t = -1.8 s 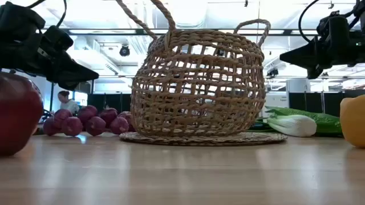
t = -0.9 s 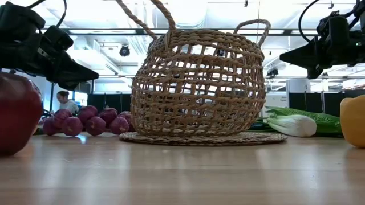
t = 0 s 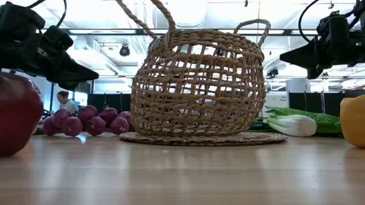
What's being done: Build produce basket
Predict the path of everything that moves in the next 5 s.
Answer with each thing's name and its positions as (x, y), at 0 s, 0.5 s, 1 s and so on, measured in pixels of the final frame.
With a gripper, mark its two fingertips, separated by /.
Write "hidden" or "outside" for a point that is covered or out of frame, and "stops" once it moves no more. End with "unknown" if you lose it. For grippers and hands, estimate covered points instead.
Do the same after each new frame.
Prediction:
yellow bell pepper: (362, 121) (362, 121) (362, 121) (362, 121) (362, 121) (362, 121) hidden hidden hidden (185, 11) (200, 72)
robot's right gripper: (275, 74)/(275, 74) (275, 65)/(275, 65) (280, 79)/(280, 81) (294, 80)/(296, 88) (317, 84)/(318, 96) (362, 96)/(356, 102) outside/(352, 125) (364, 124)/(351, 122) outside (185, 25)/(189, 31) (198, 84)/(200, 85)

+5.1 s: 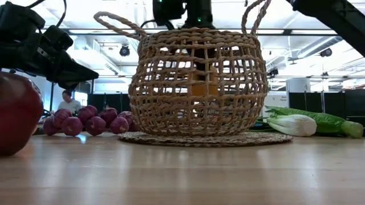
yellow bell pepper: (203, 84) (212, 109) (213, 113) stops
robot's right gripper: (203, 89)/(204, 89) (210, 112)/(210, 111) (204, 102)/(205, 102) (204, 31)/(208, 38) outside/(289, 20) outside outside outside outside outside outside

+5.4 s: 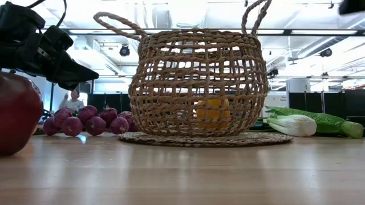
yellow bell pepper: (213, 113) (213, 113) (213, 113) (213, 113) (213, 112) (212, 112) (209, 113) (208, 114) (211, 114) (216, 114) (221, 114)
pink dragon fruit: hidden (269, 2) (212, 16) (169, 66) (167, 100) (171, 113) (177, 119) (179, 120) (178, 120) stops
woven basket with handles: (198, 83) (198, 83) (198, 83) (198, 83) (199, 82) (201, 83) (201, 85) (200, 85) (201, 86) (203, 86) (205, 86)
robot's right gripper: outside outside outside (174, 44)/(174, 44) (167, 75)/(167, 75) (175, 82)/(175, 82) (182, 64)/(184, 62) (214, 5)/(213, 8) (297, 70)/(300, 69) (288, 95)/(297, 96) (285, 37)/(290, 49)

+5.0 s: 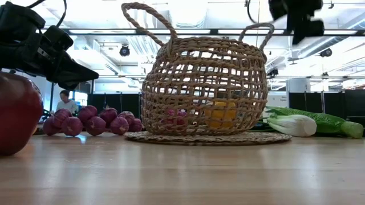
corn in green husk: (315, 122) (315, 122) (315, 122) (315, 122) (315, 122) (315, 122) (311, 122) (314, 122) (297, 84) (281, 9) (244, 28)
white and pale green leek: (290, 125) (290, 125) (290, 125) (290, 125) (290, 125) (290, 125) (287, 125) (284, 125) (266, 124) (271, 124) (271, 124)
robot's right gripper: (285, 37)/(290, 49) (302, 80)/(310, 77) (289, 111)/(300, 108) (301, 114)/(310, 112) (304, 91)/(314, 91) (288, 111)/(302, 108) (287, 126)/(300, 122) (293, 132)/(300, 128) (286, 83)/(287, 82) (273, 6)/(274, 6) outside

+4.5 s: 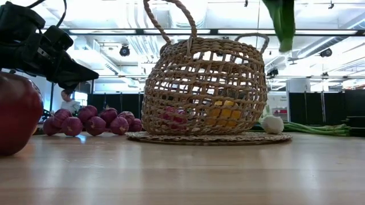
corn in green husk: (281, 9) (244, 28) (206, 47) (199, 69) (201, 78) (206, 74) (217, 74) (224, 75) (223, 76) (210, 72) (213, 74)
white and pale green leek: (271, 124) (271, 124) (271, 124) (270, 124) (270, 124) (270, 124) (270, 124) (270, 124) (269, 124) (264, 124) (263, 124)
woven basket with handles: (205, 86) (205, 86) (205, 86) (205, 87) (204, 87) (204, 87) (204, 87) (205, 87) (205, 87) (196, 86) (196, 86)
round woven placemat: (209, 137) (209, 137) (209, 137) (208, 137) (207, 137) (207, 137) (207, 137) (207, 137) (205, 137) (198, 137) (196, 137)
robot's right gripper: (273, 6)/(274, 6) outside (197, 41)/(198, 41) (192, 72)/(196, 72) (193, 76)/(203, 76) (208, 39)/(218, 43) (267, 69)/(271, 73) (284, 98)/(296, 99) (264, 105)/(283, 109) (252, 99)/(269, 104) (274, 104)/(295, 103)

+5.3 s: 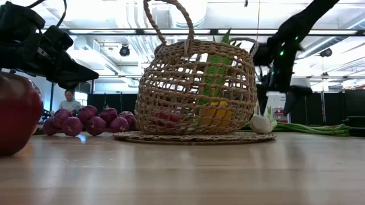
white and pale green leek: (263, 124) (277, 124) (291, 125) (296, 125) (295, 125) (300, 125) (292, 80) (281, 23) (231, 14) (201, 50) (200, 64)
robot's right gripper: (257, 116)/(277, 118) (250, 126)/(268, 128) (273, 123)/(291, 120) (272, 124)/(292, 124) (273, 138)/(295, 134) (281, 142)/(292, 139) (280, 99)/(282, 98) (263, 18)/(264, 20) outside (194, 35)/(196, 36) (186, 47)/(192, 52)

